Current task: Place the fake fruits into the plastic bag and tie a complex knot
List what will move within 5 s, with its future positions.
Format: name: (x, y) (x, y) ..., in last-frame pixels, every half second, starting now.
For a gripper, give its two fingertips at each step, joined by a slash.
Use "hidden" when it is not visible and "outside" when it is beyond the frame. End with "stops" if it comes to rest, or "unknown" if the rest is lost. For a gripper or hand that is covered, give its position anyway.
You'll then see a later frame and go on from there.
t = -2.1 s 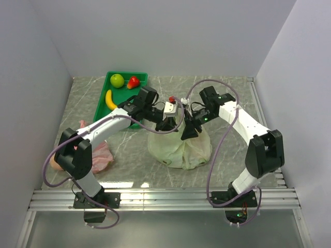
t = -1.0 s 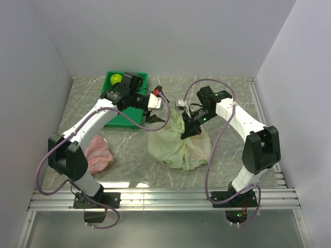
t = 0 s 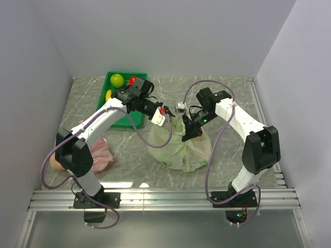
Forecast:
pale green plastic bag: (179, 145) (179, 142) (179, 142) (179, 143) (179, 142) (179, 141) (180, 141) (180, 141) (177, 136) stops
robot's left gripper: (175, 117)/(173, 122) (168, 119)/(168, 119) (165, 109)/(166, 126) (167, 109)/(165, 124) (169, 115)/(168, 118) (170, 120)/(170, 120) (184, 137)/(184, 137) (180, 138)/(180, 138) (175, 130)/(175, 130) stops
robot's right gripper: (182, 140)/(182, 140) (181, 135)/(181, 135) (180, 135)/(180, 135) (181, 137)/(181, 137) (181, 137)/(181, 137) (178, 128)/(178, 128) (178, 125)/(178, 125) (189, 127)/(195, 122) (187, 139)/(188, 139) (184, 138)/(186, 137) (188, 124)/(196, 120)

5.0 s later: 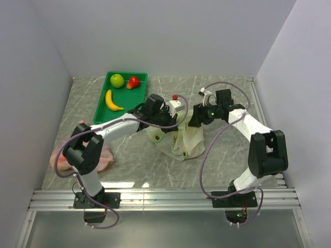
pale green plastic bag: (178, 135) (178, 136) (178, 137) (178, 137) (176, 136) (175, 135) (174, 135) (175, 139) stops
robot's left gripper: (178, 129)/(178, 129) (177, 129)/(177, 129) (178, 127)/(178, 127) (176, 131)/(176, 131) (174, 132)/(174, 132) (172, 126)/(172, 126) (172, 125)/(172, 125) (169, 133)/(169, 133) (175, 136)/(175, 136) (181, 128)/(181, 128) (178, 133)/(178, 133)
robot's right gripper: (189, 124)/(196, 121) (192, 136)/(192, 136) (191, 126)/(200, 118) (179, 131)/(188, 121) (176, 127)/(185, 118) (181, 131)/(191, 120) (179, 129)/(184, 123) (179, 129)/(179, 129) (178, 135)/(178, 135) (176, 138)/(179, 136) (190, 135)/(198, 126)

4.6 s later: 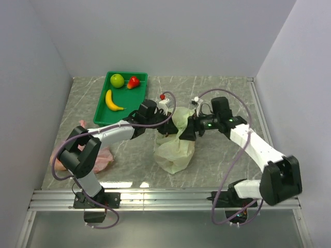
pale green plastic bag: (175, 141) (176, 141) (176, 141) (176, 144) (174, 146) stops
robot's left gripper: (179, 132)/(179, 132) (178, 133)/(178, 133) (178, 135)/(178, 135) (186, 132)/(186, 132) (187, 127)/(187, 127) (184, 131)/(184, 131) (183, 136)/(183, 136) (188, 133)/(188, 133) stops
robot's right gripper: (179, 137)/(185, 131) (198, 130)/(201, 128) (186, 128)/(193, 124) (178, 135)/(187, 131) (172, 130)/(178, 128) (184, 131)/(191, 127) (178, 135)/(184, 133) (170, 127)/(175, 126) (176, 132)/(183, 127) (187, 131)/(191, 128) (178, 129)/(181, 127)

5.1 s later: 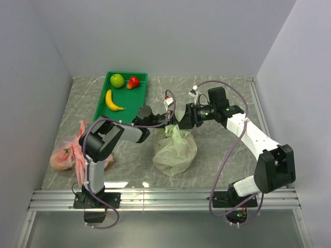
robot's left gripper: (189, 134)/(189, 134) (190, 132)/(190, 132) (190, 132)/(190, 132) (191, 133)/(191, 133) (190, 134)/(190, 134) (188, 132)/(188, 132) (189, 132)/(189, 132) (188, 133)/(188, 133) (163, 119)/(165, 123) (169, 133)/(172, 146) (168, 134)/(168, 134)
robot's right gripper: (176, 128)/(180, 126) (185, 135)/(191, 129) (188, 134)/(192, 130) (187, 131)/(189, 128) (188, 130)/(188, 130) (187, 130)/(187, 130) (185, 132)/(186, 130) (186, 131)/(186, 131) stops

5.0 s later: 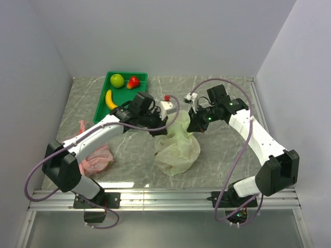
pale green plastic bag: (177, 144) (177, 143) (174, 142) (174, 142) (174, 142) (174, 137) (174, 130) (178, 129) (179, 112) (178, 118) (177, 121)
robot's left gripper: (167, 133)/(167, 133) (154, 130)/(154, 130) (146, 133)/(146, 133) (144, 133)/(147, 141) (150, 129)/(152, 140) (150, 132)/(150, 132) (142, 121)/(142, 121) (143, 127)/(143, 127) (146, 103)/(146, 103) (147, 115)/(147, 115) (134, 109)/(146, 115)
robot's right gripper: (188, 130)/(188, 130) (196, 127)/(196, 127) (207, 130)/(207, 130) (207, 141)/(213, 128) (201, 139)/(205, 126) (204, 129)/(204, 129) (209, 124)/(209, 124) (211, 133)/(211, 133) (213, 109)/(213, 109) (210, 120)/(210, 120) (211, 123)/(222, 121)

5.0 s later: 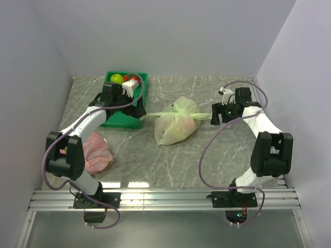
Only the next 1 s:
robot's left gripper: (133, 108)/(146, 113) (113, 99)/(128, 102) (110, 121)/(126, 123)
robot's right gripper: (211, 123)/(222, 120) (216, 116)/(230, 113) (207, 135)/(219, 134)

